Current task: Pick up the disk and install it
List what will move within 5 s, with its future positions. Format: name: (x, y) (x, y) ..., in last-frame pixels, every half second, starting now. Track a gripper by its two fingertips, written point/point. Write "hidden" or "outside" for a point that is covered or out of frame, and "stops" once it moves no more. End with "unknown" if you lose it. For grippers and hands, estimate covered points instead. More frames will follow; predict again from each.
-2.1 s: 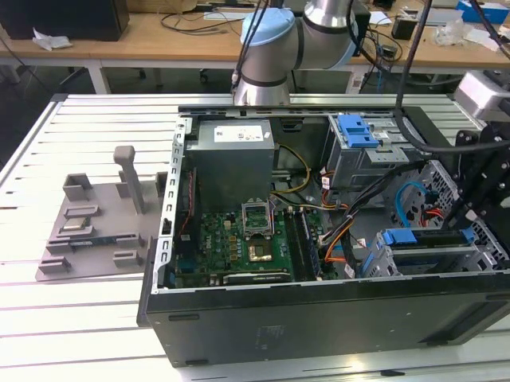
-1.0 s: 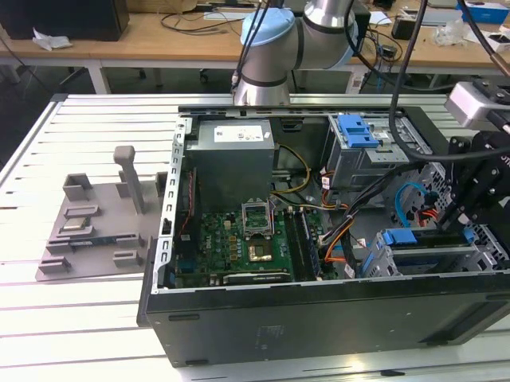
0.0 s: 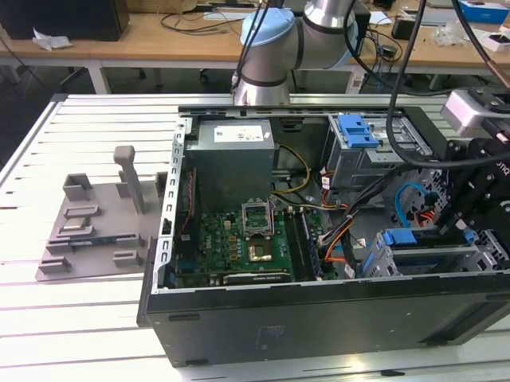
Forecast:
gripper: (442, 227)/(447, 235) (452, 214)/(458, 222) (466, 204)/(466, 205) (467, 203)/(467, 204) (467, 203)/(467, 203) (466, 201)/(469, 205) (461, 194)/(473, 211) (441, 191)/(452, 207) (426, 194)/(437, 210) (426, 195)/(436, 210) (429, 201)/(432, 205)

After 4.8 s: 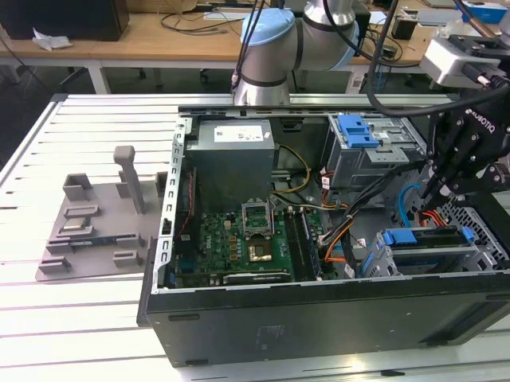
blue SATA cable: (413, 200) (414, 203) (414, 206) (414, 207) stops
gripper: (429, 200)/(432, 205) (431, 205)/(434, 209) (432, 215)/(434, 218) (432, 221)/(435, 224) (431, 224)/(433, 228) (429, 226)/(431, 230) (428, 227)/(431, 231) (428, 227)/(431, 231) (430, 221)/(435, 230) (438, 213)/(441, 217) (445, 207)/(445, 207)

